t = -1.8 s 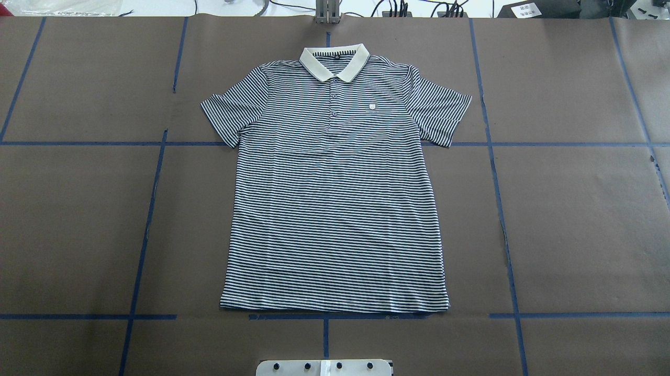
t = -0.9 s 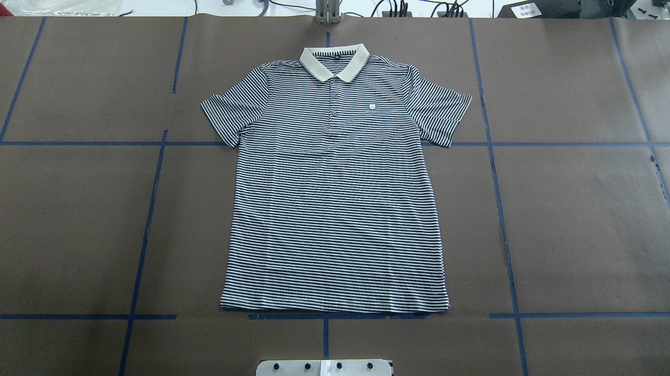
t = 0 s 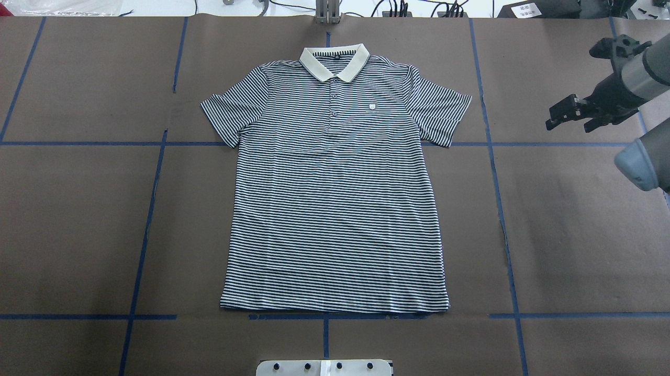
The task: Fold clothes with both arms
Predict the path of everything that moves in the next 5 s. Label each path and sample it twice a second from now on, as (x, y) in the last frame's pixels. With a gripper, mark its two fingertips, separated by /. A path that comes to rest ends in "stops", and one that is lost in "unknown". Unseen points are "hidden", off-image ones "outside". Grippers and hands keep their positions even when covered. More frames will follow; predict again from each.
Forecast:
robot's left gripper: outside outside outside outside outside outside outside outside outside (26, 109)/(58, 107) (147, 99)/(183, 96)
robot's right gripper: (548, 127)/(583, 129) (488, 94)/(523, 97) (468, 88)/(497, 95) (456, 94)/(481, 99) (457, 99)/(470, 101) (440, 91)/(441, 91) (390, 93)/(391, 93) (378, 82)/(378, 82) (364, 80)/(389, 89) (382, 98)/(418, 111) (422, 129)/(459, 142)

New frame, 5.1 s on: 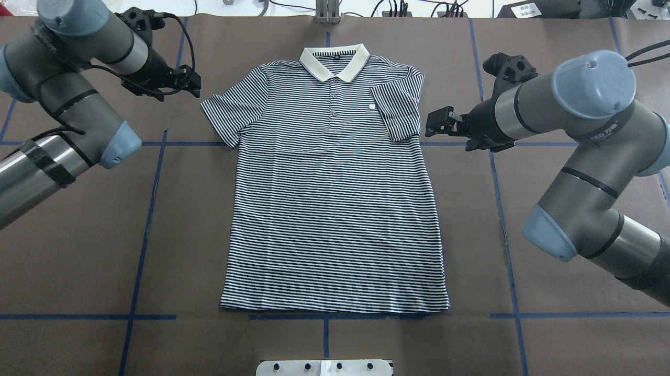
robot's left gripper: (163, 99)/(198, 96) (196, 105)/(222, 103) (202, 107)/(218, 105) (211, 106)/(211, 106) (211, 103)/(212, 103) (201, 106)/(213, 105) (200, 104)/(212, 103) (199, 105)/(214, 104) (205, 106)/(211, 106) (215, 101)/(216, 101) (247, 93)/(248, 93)

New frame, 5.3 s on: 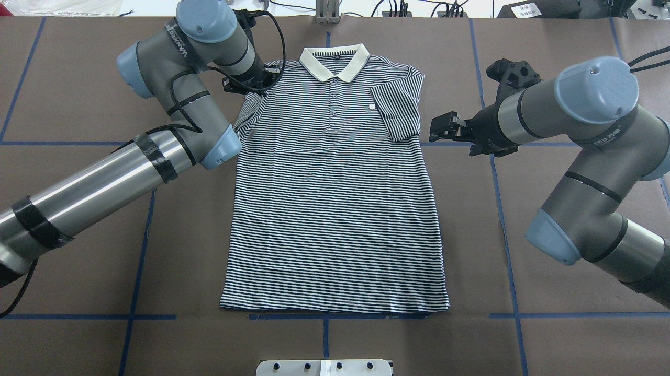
robot's left gripper: (263, 95)/(264, 95) (273, 93)/(273, 93) (279, 95)/(281, 94) (267, 106)/(290, 100) (250, 146)/(278, 141) (234, 167)/(265, 160) (234, 166)/(265, 159) (234, 165)/(266, 158) (234, 163)/(266, 155) (238, 192)/(271, 182) (233, 287)/(267, 273)
robot's right gripper: (432, 138)/(468, 151) (431, 138)/(468, 151) (431, 138)/(468, 151) (408, 158)/(444, 177) (388, 245)/(425, 269) (415, 287)/(443, 307) (430, 297)/(454, 314) (436, 303)/(457, 317) (445, 312)/(446, 313) stops

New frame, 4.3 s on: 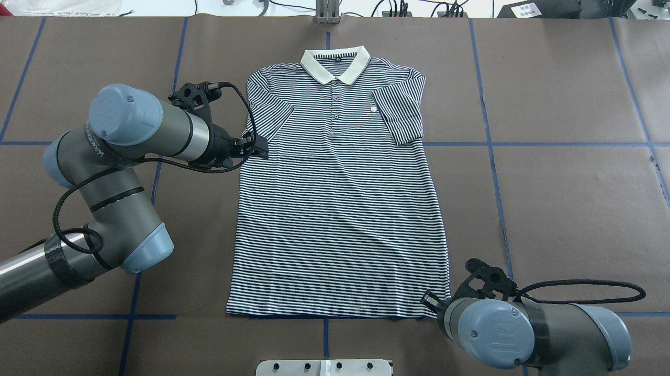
striped polo shirt: (338, 191) (338, 191) (338, 191) (338, 191) (338, 191) (338, 186) (337, 174) (336, 162) (334, 148) (333, 138) (333, 137)
robot's left gripper: (235, 166)/(267, 157) (239, 248)/(273, 235) (221, 302)/(255, 288) (218, 311)/(248, 298) (237, 307)/(238, 306) (240, 326)/(240, 326) (230, 300)/(231, 300) (230, 194)/(231, 193) (233, 126)/(234, 126) (234, 98)/(235, 98) (236, 94)/(237, 94)
robot's right gripper: (443, 312)/(444, 313) (442, 312)/(443, 313) (442, 312)/(443, 313) (442, 313)/(443, 313) (442, 313)/(443, 313) (445, 316)/(446, 317) (450, 271)/(451, 272) (440, 175)/(441, 176) (426, 113)/(427, 114) (418, 88)/(419, 89) (413, 84)/(413, 84)

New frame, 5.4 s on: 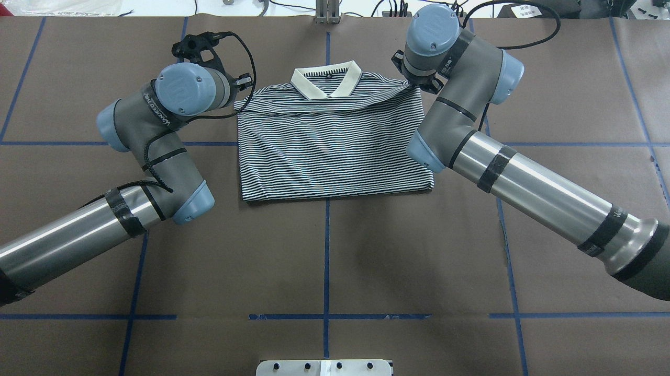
striped polo shirt: (333, 136) (333, 136) (333, 136) (333, 136) (333, 136) (333, 136) (334, 136) (367, 159) (398, 197) (421, 239) (429, 262)
robot's left gripper: (233, 91)/(236, 90) (229, 92)/(237, 89) (235, 90)/(242, 87) (235, 94)/(243, 91) (235, 94)/(243, 91) (234, 94)/(242, 90) (231, 94)/(238, 91) (229, 95)/(237, 91) (240, 112)/(249, 107) (269, 170)/(278, 164) (290, 224)/(300, 218)
robot's right gripper: (412, 82)/(414, 84) (404, 63)/(423, 78) (405, 86)/(433, 110) (413, 151)/(437, 176) (418, 170)/(436, 188) (426, 177)/(433, 185) (431, 181)/(431, 182) (469, 202)/(469, 202) (499, 276)/(499, 277) (504, 356)/(505, 356) outside

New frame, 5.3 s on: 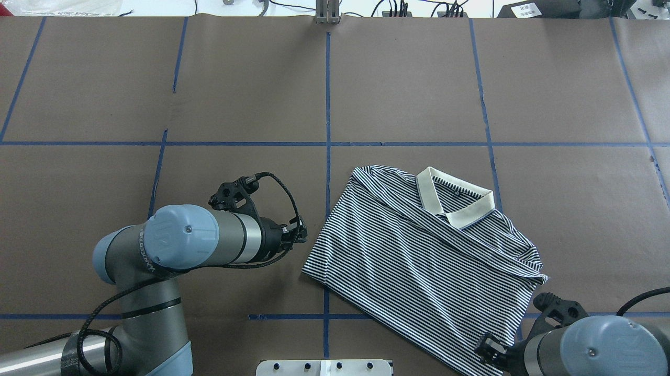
striped polo shirt: (429, 262) (429, 262) (429, 262) (429, 262) (429, 262) (428, 262) (407, 253) (359, 222) (305, 185) (294, 172) (294, 172)
robot's left gripper: (292, 244)/(305, 237) (293, 270)/(307, 263) (295, 275)/(308, 269) (297, 275)/(311, 269) (301, 273)/(312, 268) (305, 264)/(306, 264) (286, 222)/(287, 222) (247, 156)/(247, 156) (234, 94)/(234, 94) (226, 79)/(235, 77) (222, 86)/(233, 84)
robot's right gripper: (485, 360)/outside (472, 295)/(513, 331) (473, 274)/(512, 310) (474, 273)/(512, 309) (474, 274)/(512, 310) (473, 276)/(511, 311) (473, 275)/(512, 310) (476, 269)/(513, 304) (472, 254)/(508, 290) (439, 221)/(471, 255) (372, 200)/(409, 226)

